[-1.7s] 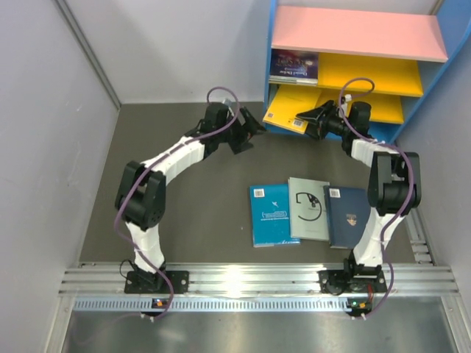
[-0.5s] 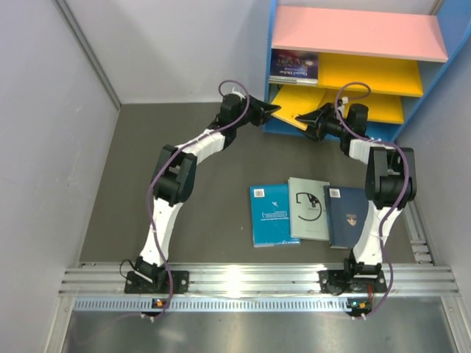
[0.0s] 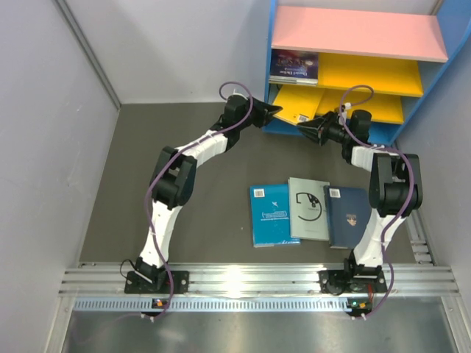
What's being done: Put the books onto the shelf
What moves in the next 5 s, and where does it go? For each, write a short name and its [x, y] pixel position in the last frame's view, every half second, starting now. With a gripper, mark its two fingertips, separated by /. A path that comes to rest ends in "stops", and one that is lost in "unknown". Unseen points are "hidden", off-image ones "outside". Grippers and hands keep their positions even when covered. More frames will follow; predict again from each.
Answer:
yellow book: [299, 103] [292, 100] [290, 95] [295, 93] [298, 98] stops
dark navy book: [350, 217] [350, 217] [350, 217] [350, 217] [350, 217] [350, 217] [350, 217] [350, 217] [350, 217] [355, 221] [359, 224]
robot's left gripper: [278, 111]/[279, 109] [275, 108]/[276, 105] [273, 127]/[278, 115] [261, 167]/[268, 155] [256, 169]/[264, 158] [255, 166]/[263, 155] [252, 172]/[260, 161] [259, 168]/[268, 158] [287, 186]/[299, 181] [298, 191]/[302, 190] [296, 188]/[299, 186]
robot's right gripper: [298, 125]/[298, 128] [297, 119]/[297, 121] [301, 106]/[301, 108] [305, 88]/[303, 101] [304, 108]/[303, 126] [300, 128]/[301, 140] [300, 112]/[301, 118] [297, 129]/[301, 144] [307, 186]/[322, 201] [310, 197]/[327, 211] [315, 188]/[333, 201]

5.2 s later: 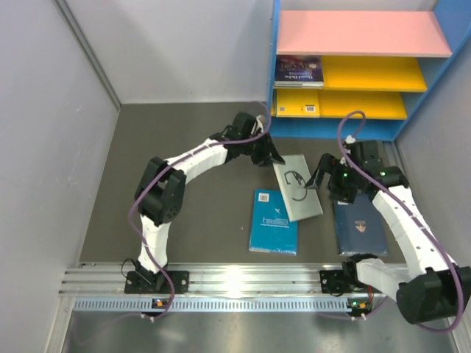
pale grey-green book: [297, 188] [295, 183] [294, 182] [298, 187] [302, 192] [307, 190] [289, 197] [290, 159] [291, 119] [300, 85] [317, 56]
robot's left gripper: [282, 165]/[285, 163] [277, 159]/[281, 157] [277, 160]/[280, 159] [277, 154]/[282, 151] [258, 144]/[272, 134] [238, 168]/[253, 155] [241, 174]/[255, 163] [243, 179]/[256, 168] [242, 178]/[256, 168] [239, 179]/[253, 169] [249, 154]/[264, 146]
robot's right gripper: [306, 186]/[328, 196] [280, 190]/[307, 189] [283, 192]/[308, 186] [288, 182]/[294, 181] [298, 181]/[304, 180] [308, 176]/[313, 175] [292, 195]/[296, 195] [282, 198]/[286, 198] [282, 160]/[286, 160] [320, 90]/[325, 91] [318, 45]/[324, 47]

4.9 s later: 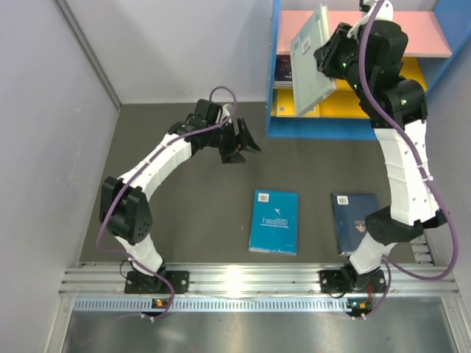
pale grey-green book: [313, 61] [343, 19] [327, 21] [322, 26] [317, 32] [312, 37] [310, 36] stops
robot's left gripper: [246, 161]/[260, 152] [251, 154]/[265, 145] [255, 155]/[269, 146] [265, 144]/[278, 133] [257, 137]/[269, 124] [254, 137]/[266, 125] [253, 142]/[265, 130] [249, 142]/[260, 130] [243, 152]/[255, 142] [234, 194]/[250, 187] [235, 227]/[254, 224]
robot's right gripper: [318, 50]/[324, 51] [363, 2]/[366, 6] [340, 14]/[341, 18] [322, 21]/[323, 25] [316, 4]/[321, 27] [354, 21]/[370, 42] [348, 40]/[349, 41] [327, 29]/[332, 34] [363, 39]/[381, 55] [304, 171]/[323, 183] [289, 218]/[307, 230]

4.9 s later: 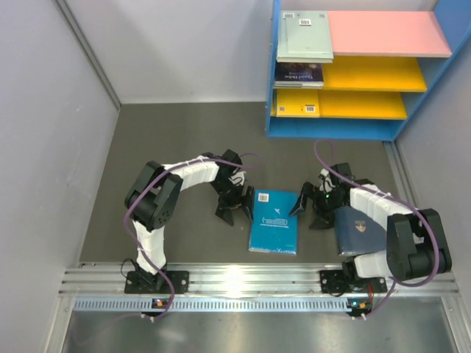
bright blue book: [274, 221] [268, 220] [268, 208] [268, 205] [274, 184] [280, 150] [278, 130] [274, 115] [293, 59] [319, 24] [341, 23]
robot's left gripper: [234, 225]/[252, 221] [248, 231]/[266, 220] [271, 196]/[281, 187] [268, 192]/[273, 190] [273, 177]/[277, 173] [273, 133]/[273, 128] [268, 117]/[268, 110] [253, 150]/[255, 132] [220, 176]/[223, 157] [218, 180]/[224, 162] [220, 175]/[226, 156]
robot's right gripper: [290, 215]/[308, 227] [277, 213]/[289, 229] [264, 212]/[273, 224] [267, 212]/[279, 223] [283, 201]/[296, 212] [288, 162]/[292, 171] [292, 140]/[293, 143] [296, 123]/[298, 125] [305, 59]/[306, 63] [367, 3]/[367, 9] [377, 11]/[377, 17]

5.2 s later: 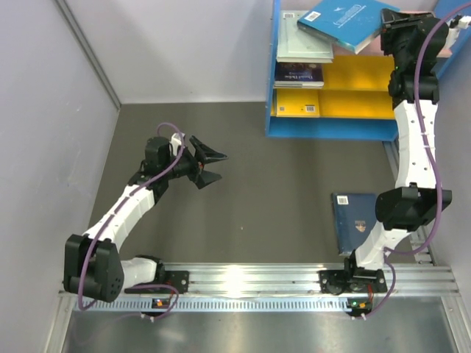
bright blue book: [348, 21] [317, 14] [308, 14] [303, 15] [305, 21] stops
dark navy book: [359, 224] [359, 224] [359, 224] [359, 224] [359, 224] [359, 224] [358, 224] [356, 224] [354, 224] [321, 226] [297, 223]
robot's left gripper: [221, 175]/[227, 157] [218, 177]/[224, 158] [214, 181]/[220, 163] [212, 180]/[217, 162] [211, 179]/[215, 161] [211, 179]/[215, 161] [236, 173]/[247, 159] [272, 215]/[289, 207] [282, 217]/[300, 211] [294, 230]/[311, 225] [248, 213]/[263, 202]
robot's right gripper: [383, 11]/[382, 18] [341, 2]/[343, 9] [313, 19]/[316, 25] [306, 17]/[315, 35] [302, 34]/[318, 53] [306, 63]/[312, 71] [356, 120]/[374, 140] [385, 198]/[399, 221] [371, 202]/[383, 224] [327, 197]/[338, 216] [274, 193]/[289, 207]

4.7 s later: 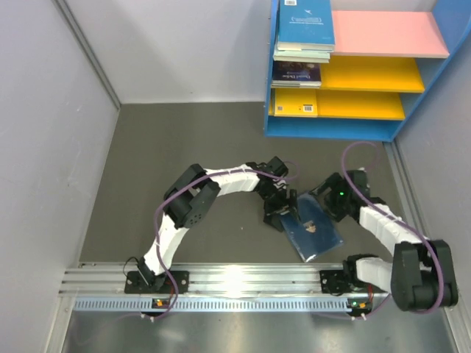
dark navy book: [308, 227] [290, 220] [272, 214] [257, 210] [253, 214] [250, 218] [248, 220] [255, 218] [254, 214] [220, 217] [221, 218]
robot's left gripper: [283, 230]/[300, 223] [243, 205]/[258, 195] [228, 217]/[248, 210] [249, 233]/[269, 225] [239, 232]/[260, 225] [216, 209]/[238, 207] [235, 207]/[254, 206] [252, 200]/[267, 199] [278, 211]/[287, 209] [249, 217]/[267, 218] [190, 209]/[212, 203]
robot's right gripper: [308, 194]/[321, 211] [271, 198]/[287, 213] [284, 206]/[300, 219] [256, 184]/[265, 192] [255, 198]/[267, 201] [262, 234]/[274, 239] [264, 232]/[275, 241] [259, 229]/[269, 239] [260, 220]/[267, 228] [265, 214]/[271, 223] [257, 203]/[271, 214]

